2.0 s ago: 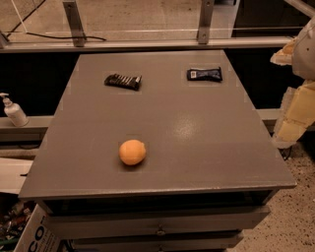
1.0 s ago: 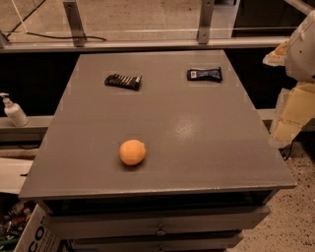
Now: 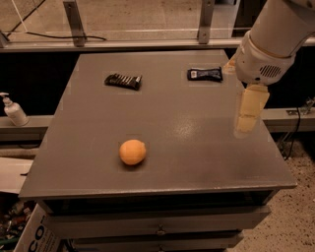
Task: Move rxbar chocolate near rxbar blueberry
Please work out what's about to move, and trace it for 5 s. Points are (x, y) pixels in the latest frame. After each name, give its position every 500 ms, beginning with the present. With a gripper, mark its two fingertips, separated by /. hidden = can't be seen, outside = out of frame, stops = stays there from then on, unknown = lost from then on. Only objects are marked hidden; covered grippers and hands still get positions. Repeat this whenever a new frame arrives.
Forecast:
robot gripper: (241, 135)/(223, 70) (225, 126)/(207, 69) (211, 121)/(193, 67) (199, 117)/(180, 64) (194, 115)/(175, 63) (179, 109)/(163, 61) (167, 103)/(155, 58) (164, 99)/(156, 55) (159, 98)/(156, 55) (153, 97)/(154, 55) (147, 95)/(152, 56)

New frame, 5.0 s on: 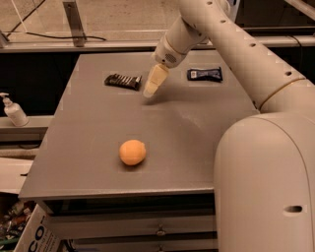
black chocolate rxbar: (123, 82) (123, 82) (123, 82) (123, 82) (123, 82) (124, 81) (125, 79) (129, 70) (137, 69) (147, 72) (157, 76)
robot gripper: (147, 95)/(152, 56) (142, 93)/(150, 55) (135, 93)/(144, 57) (133, 96)/(141, 61) (131, 95)/(136, 66) (130, 91)/(133, 71) (132, 85)/(133, 73) (138, 76)/(139, 64) (147, 75)/(147, 63) (158, 79)/(158, 66) (169, 83)/(168, 69)

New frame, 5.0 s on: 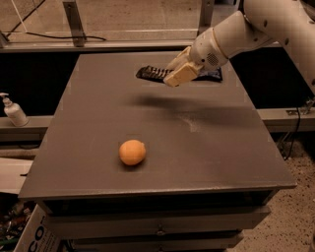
black chocolate rxbar: (157, 76) (162, 76) (167, 76) (182, 74) (197, 75) (209, 76) (220, 77) (226, 78) (230, 79) (226, 83) (223, 84)
robot gripper: (169, 83)/(168, 69) (173, 83)/(173, 69) (178, 83)/(178, 69) (192, 81)/(192, 67) (207, 83)/(207, 69) (219, 83)/(219, 70) (229, 84)/(229, 71) (235, 85)/(236, 73) (239, 86)/(239, 74) (234, 89)/(236, 78) (231, 91)/(233, 79)

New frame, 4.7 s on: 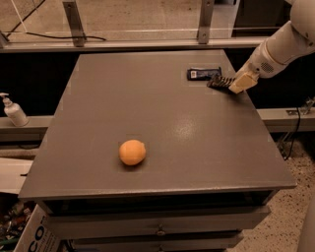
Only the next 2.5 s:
robot gripper: (233, 91)/(234, 79) (230, 91)/(232, 80) (228, 92)/(229, 81) (225, 95)/(229, 79) (223, 101)/(233, 71) (222, 104)/(236, 65)

